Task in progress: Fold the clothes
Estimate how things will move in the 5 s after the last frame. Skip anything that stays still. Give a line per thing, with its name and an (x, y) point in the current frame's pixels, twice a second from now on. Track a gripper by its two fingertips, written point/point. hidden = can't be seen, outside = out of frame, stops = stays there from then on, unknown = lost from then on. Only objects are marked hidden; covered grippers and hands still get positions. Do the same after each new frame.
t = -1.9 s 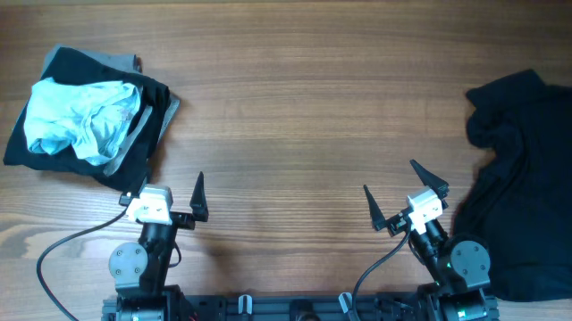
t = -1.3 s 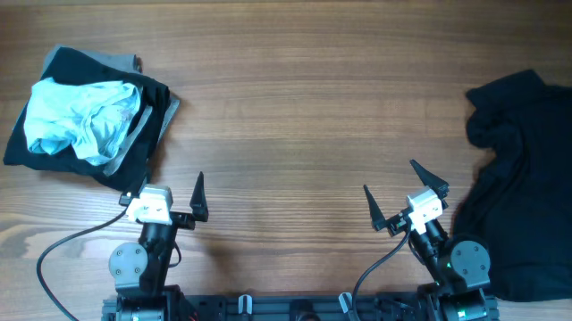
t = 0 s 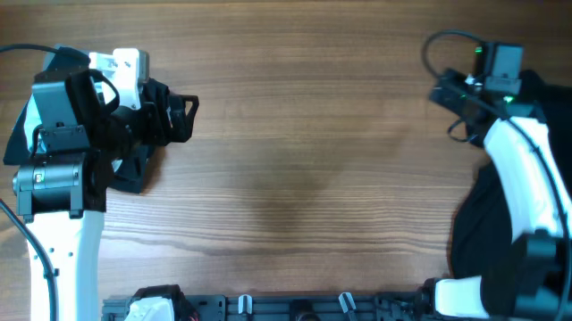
black polo shirt: (529, 187) (529, 187) (486, 177) (379, 150) (353, 145) (353, 145) (353, 145) (353, 145) (353, 145) (353, 145) (367, 141)
robot's left gripper: (147, 98)/(195, 102) (147, 98)/(195, 101) (148, 101)/(196, 104) (113, 90)/(173, 96) (171, 72)/(218, 78) (230, 99)/(246, 101) (238, 118)/(245, 118) (179, 122)/(179, 122) (215, 117)/(231, 116) (223, 127)/(244, 127) (219, 126)/(248, 127)
robot's right gripper: (442, 87)/(476, 105) (468, 125)/(476, 131) (461, 127)/(462, 127) (247, 135)/(263, 127) (339, 92)/(370, 98) (389, 117)/(421, 133) (408, 115)/(442, 134) (452, 107)/(485, 127) (478, 168)/(495, 192) (474, 172)/(474, 173) (519, 90)/(537, 120)

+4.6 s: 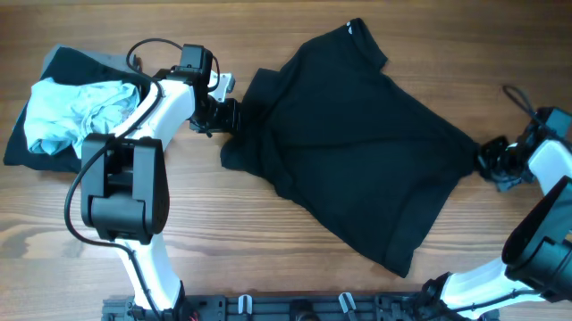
black polo shirt: (353, 145) (369, 140) (374, 139) (374, 139) (374, 139) (374, 138) (376, 135) (379, 131) (377, 126) stops
robot's left gripper: (223, 127)/(244, 127) (219, 126)/(248, 127) (217, 135)/(244, 135) (263, 141)/(286, 150) (268, 157)/(268, 157) (268, 144)/(269, 144) (267, 136)/(267, 136) (261, 121)/(261, 121) (263, 113)/(263, 113) (265, 104)/(265, 104) (265, 105)/(265, 105)
robot's right gripper: (478, 165)/(478, 166) (509, 100)/(527, 131) (479, 133)/(499, 162) (468, 153)/(490, 186) (457, 204)/(475, 235) (450, 235)/(456, 249) (458, 218)/(459, 218) (450, 214)/(456, 229) (468, 175)/(468, 175) (452, 159)/(457, 177) (449, 216)/(457, 241)

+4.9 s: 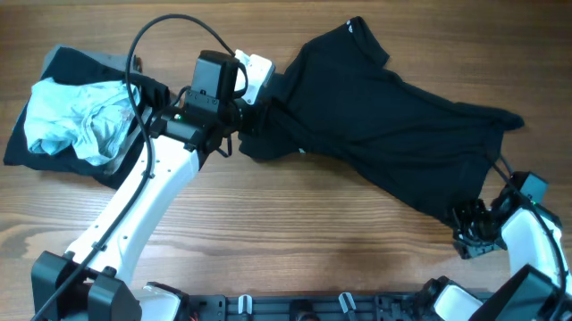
black polo shirt: (377, 124) (377, 126) (337, 122) (335, 117) (382, 81) (341, 69) (341, 95) (337, 117) (323, 134) (311, 141) (306, 143)
robot's left gripper: (265, 104)/(265, 105) (265, 106)/(265, 106) (183, 35)/(183, 35) (129, 1)/(129, 1) outside (230, 37)/(230, 37) (233, 110)/(233, 110) (226, 208)/(226, 208) (192, 210)/(192, 210) (178, 214)/(178, 214) (167, 214)/(167, 214)
robot's right gripper: (446, 217)/(455, 243) (454, 227)/(455, 228) (565, 131)/(566, 132) outside outside (483, 96)/(484, 97) (462, 153)/(464, 154) (456, 196)/(459, 198) (439, 141)/(468, 160) (430, 117)/(455, 132) (415, 119)/(416, 120)

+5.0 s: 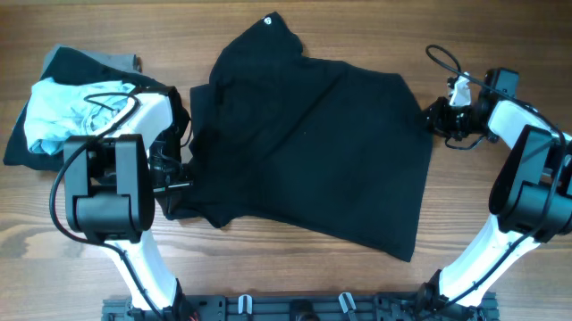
black polo shirt: (306, 143) (305, 140) (303, 138) (302, 135) (301, 134) (321, 135) (347, 136) (354, 136) (348, 135) (311, 128) (313, 128)
robot's left gripper: (167, 214)/(167, 214) (167, 213)/(168, 213) (168, 212)/(168, 212) (168, 212)/(168, 212) (169, 210)/(169, 210) (174, 187)/(174, 187) (187, 185)/(190, 184) (239, 148)/(239, 148) (246, 134)/(246, 134) (205, 114)/(212, 113) (229, 158)/(242, 158)
robot's right gripper: (415, 119)/(417, 120) (442, 85)/(460, 94) (434, 107)/(445, 114) (430, 72)/(444, 79) (417, 131)/(435, 143) (403, 187)/(409, 191) (484, 197)/(486, 199) (481, 172)/(497, 190) (457, 133)/(477, 150) (427, 177)/(449, 194) (403, 184)/(419, 199)

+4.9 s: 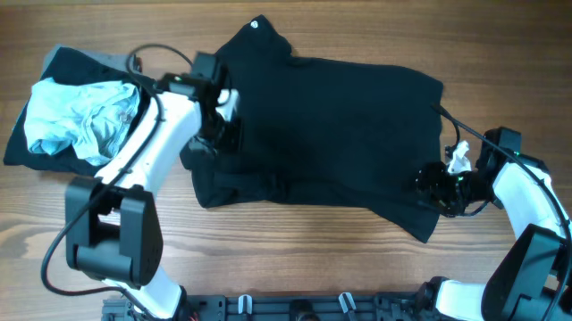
black polo shirt: (313, 128) (313, 128) (313, 128) (311, 129) (309, 131) (307, 127) (306, 116) (308, 110) (307, 110) stops
robot's left gripper: (226, 149)/(239, 149) (209, 178)/(235, 180) (223, 187)/(227, 186) (204, 206)/(204, 206) (192, 214)/(192, 214) (189, 203)/(189, 203) (197, 144)/(197, 144) (199, 120)/(200, 120) (185, 143)/(185, 143) (172, 151)/(172, 151) (187, 118)/(189, 118)
robot's right gripper: (404, 185)/(420, 200) (402, 184)/(418, 198) (401, 184)/(417, 198) (412, 196)/(431, 215) (412, 228)/(421, 240) (432, 204)/(433, 205) (449, 156)/(449, 156) (455, 138)/(455, 138) (444, 158)/(444, 158) (458, 176)/(459, 176) (439, 136)/(439, 136)

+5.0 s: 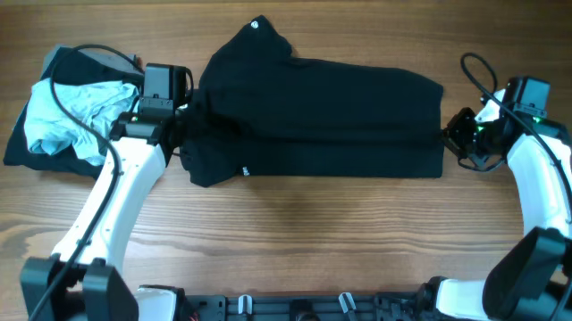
black polo shirt: (304, 113) (305, 114) (310, 119) (320, 131) stops
robot's left gripper: (187, 118)/(189, 118) (174, 113)/(208, 108) (185, 166)/(215, 161) (203, 184)/(203, 184) (195, 178)/(206, 176) (200, 167)/(200, 167) (201, 162)/(201, 162) (201, 162)/(201, 162) (201, 162)/(201, 162) (203, 163)/(203, 163) (251, 155)/(256, 157)
robot's right gripper: (439, 136)/(439, 136) (430, 121)/(444, 137) (418, 165)/(438, 184) (435, 191)/(435, 191) (443, 182)/(445, 183) (425, 170)/(426, 170) (427, 147)/(428, 148) (417, 172)/(417, 173) (422, 158)/(423, 158) (418, 164)/(419, 164) (408, 169)/(409, 170)

